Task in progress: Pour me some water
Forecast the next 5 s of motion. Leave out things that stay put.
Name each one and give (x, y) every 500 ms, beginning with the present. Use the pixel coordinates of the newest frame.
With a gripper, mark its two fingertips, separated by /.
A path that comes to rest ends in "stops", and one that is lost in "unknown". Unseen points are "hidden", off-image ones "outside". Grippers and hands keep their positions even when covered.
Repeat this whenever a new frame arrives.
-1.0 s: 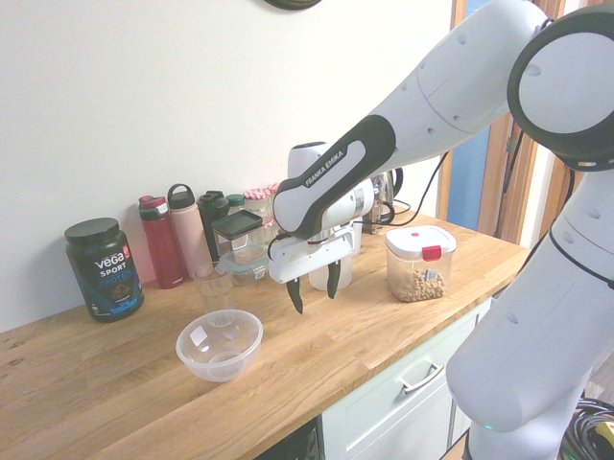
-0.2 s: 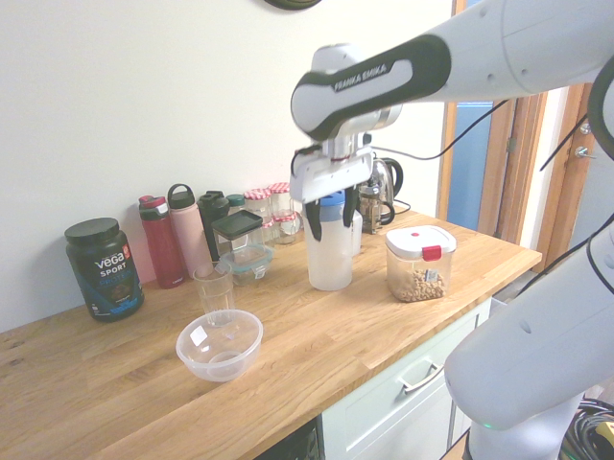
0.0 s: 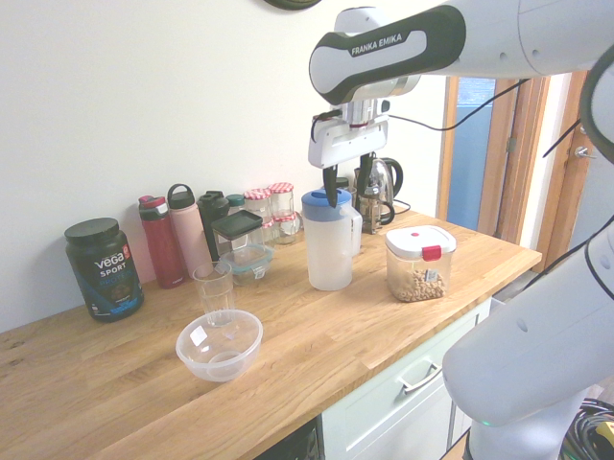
translucent pitcher with blue lid: (331, 240) (331, 240) (331, 240) (330, 240) (327, 240) (316, 231) (305, 221) (293, 211) (276, 225) (281, 243) (278, 257)
robot gripper: (334, 207)/(361, 195) (339, 223)/(365, 210) (341, 241)/(366, 227) (339, 239)/(360, 226) (340, 237)/(346, 230) (335, 225)/(339, 219) (328, 211)/(332, 206) (322, 197)/(326, 193) (305, 205)/(307, 201) (302, 217)/(304, 213) (293, 233)/(296, 229)

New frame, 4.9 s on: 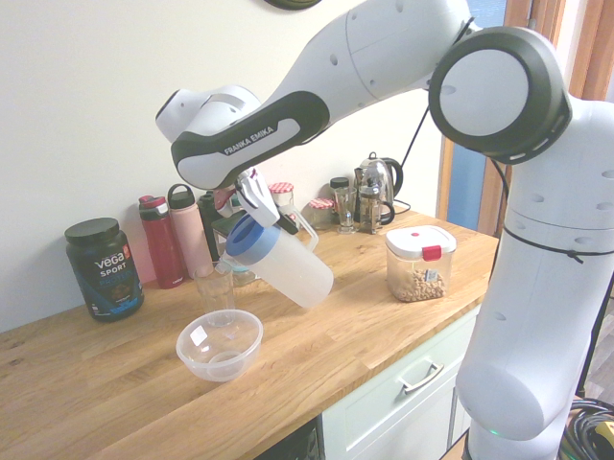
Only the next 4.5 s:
translucent pitcher with blue lid: (279, 258) (272, 255) (271, 252) (271, 249) (270, 246) (266, 241) (262, 220) (284, 205) (311, 222) (323, 224)
robot gripper: (295, 233)/(297, 229) (284, 233)/(288, 230) (281, 229)/(285, 226) (280, 226)/(284, 223) (278, 222)/(282, 219) (275, 217)/(279, 214) (281, 195)/(285, 192) (308, 187)/(312, 183) (331, 211)/(335, 206) (337, 221)/(342, 216)

